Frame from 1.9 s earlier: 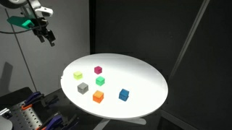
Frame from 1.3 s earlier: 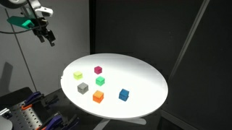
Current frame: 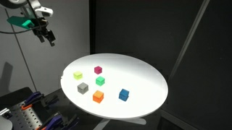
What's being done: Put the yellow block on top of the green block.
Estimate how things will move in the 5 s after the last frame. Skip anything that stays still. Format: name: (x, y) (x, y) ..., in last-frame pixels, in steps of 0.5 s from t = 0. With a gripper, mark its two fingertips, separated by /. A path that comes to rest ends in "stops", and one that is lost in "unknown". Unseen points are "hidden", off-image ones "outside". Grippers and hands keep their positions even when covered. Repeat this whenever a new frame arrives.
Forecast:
gripper: (53, 46)/(43, 43) (53, 46)/(43, 43) (54, 44)/(45, 40) (59, 40)/(50, 36) (62, 40)/(54, 35) (64, 44)/(56, 39) (72, 47)/(64, 43) (75, 48)/(68, 44) (75, 49)/(68, 45) (75, 53)/(67, 49) (77, 57)/(70, 53)

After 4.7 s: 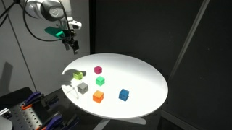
gripper: (75, 54)/(68, 50) (79, 59)/(72, 55) (81, 64)/(74, 59) (83, 69)/(77, 64) (82, 71)/(76, 66) (82, 72)/(76, 68) (82, 74)/(76, 70) (81, 76)/(75, 71) (82, 77)/(76, 72) (81, 77)/(78, 74) (82, 76)/(78, 73)

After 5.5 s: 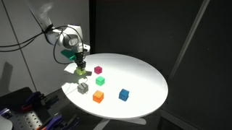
yellow block: (81, 71) (84, 64) (88, 61) (92, 61) (97, 61) (101, 64) (102, 67) (102, 68) (101, 70) (100, 71) (101, 73)
gripper: (82, 71)/(79, 69) (84, 64)/(81, 61) (90, 60)/(88, 58) (94, 60)/(93, 58) (98, 62)/(96, 59) (101, 64)/(100, 61) (102, 67)/(101, 64) (103, 69)/(102, 65) (101, 70)/(100, 67) (100, 71)/(100, 68) (101, 73)/(101, 70)

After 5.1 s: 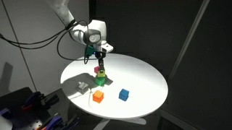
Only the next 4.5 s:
gripper: (102, 73)/(101, 70) (102, 74)/(101, 71) (101, 75)/(101, 72) (101, 76)/(100, 70) (100, 73)/(99, 68) (95, 70)/(94, 64) (87, 68)/(85, 62) (83, 63)/(82, 57) (83, 59)/(82, 54) (83, 60)/(82, 54)

